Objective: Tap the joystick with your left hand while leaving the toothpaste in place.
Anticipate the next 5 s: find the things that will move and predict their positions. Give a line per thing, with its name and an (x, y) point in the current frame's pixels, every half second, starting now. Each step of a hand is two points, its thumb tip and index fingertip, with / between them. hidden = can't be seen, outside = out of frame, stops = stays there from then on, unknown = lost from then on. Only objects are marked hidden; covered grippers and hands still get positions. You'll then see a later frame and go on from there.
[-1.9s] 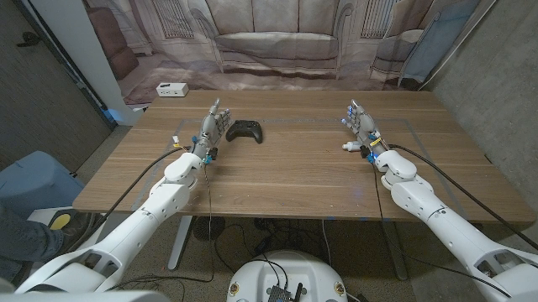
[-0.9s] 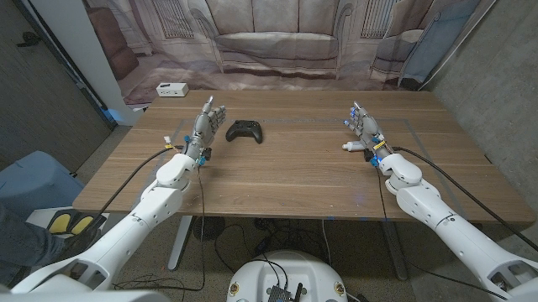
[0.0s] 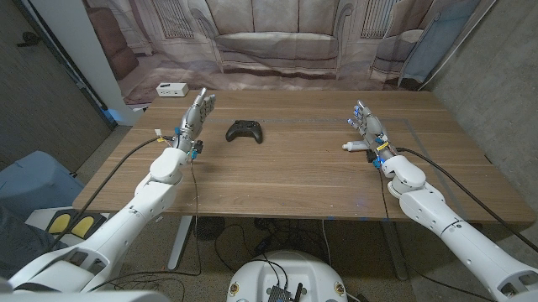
left robot hand: (205, 88)/(214, 96) (203, 86)/(208, 91) (203, 85)/(205, 88) (207, 86)/(202, 87) (213, 89)/(203, 86) (218, 91)/(205, 87) (223, 92)/(208, 88) (225, 91)/(208, 90) (227, 92)/(209, 91) (230, 94)/(212, 93) (234, 96)/(215, 95)
right robot hand: (359, 101)/(356, 107) (361, 102)/(357, 108) (362, 102)/(358, 109) (364, 101)/(360, 107) (366, 101)/(361, 107) (369, 101)/(363, 108) (370, 102)/(365, 109) (372, 104)/(367, 111) stops

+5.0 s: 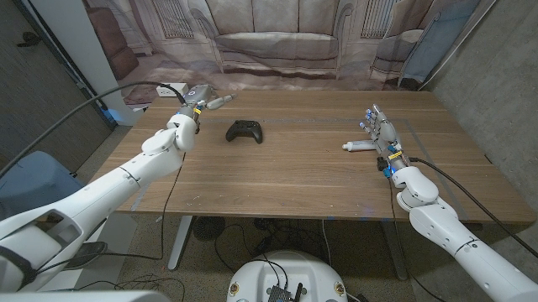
left robot hand: (234, 96)/(215, 95) (240, 99)/(219, 100) (241, 103)/(220, 105) (244, 106)/(223, 107) (248, 108)/(226, 110) (251, 111)/(229, 114) (250, 113)/(230, 116) (250, 114)/(230, 118) stops

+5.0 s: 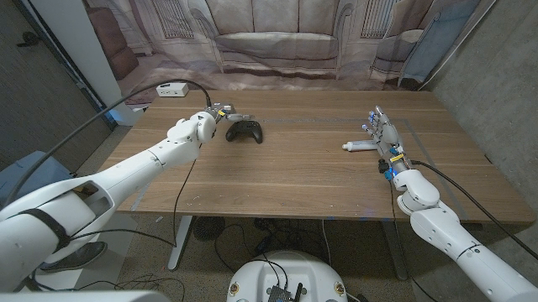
left robot hand: (254, 117)/(233, 122) (254, 117)/(234, 122) (255, 118)/(235, 123) (255, 119)/(235, 124) (255, 119)/(235, 124) (254, 120)/(235, 124) (253, 118)/(234, 122) (253, 117)/(234, 120) (253, 116)/(235, 117) (253, 116)/(238, 115) (252, 114)/(240, 112)

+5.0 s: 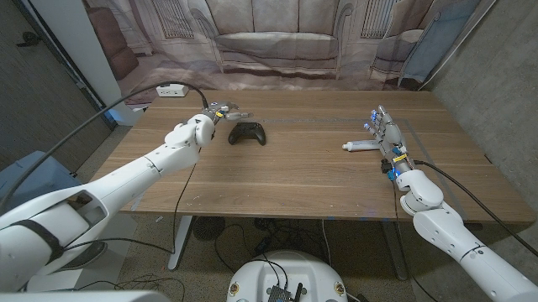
left robot hand: (252, 114)/(240, 112) (250, 111)/(238, 108) (248, 107)/(237, 104) (247, 101)/(235, 100) (245, 96)/(234, 97) (241, 93)/(235, 96) (236, 88)/(239, 92) (228, 84)/(238, 89) (224, 85)/(237, 92) (225, 91)/(236, 99) (225, 96)/(234, 104)

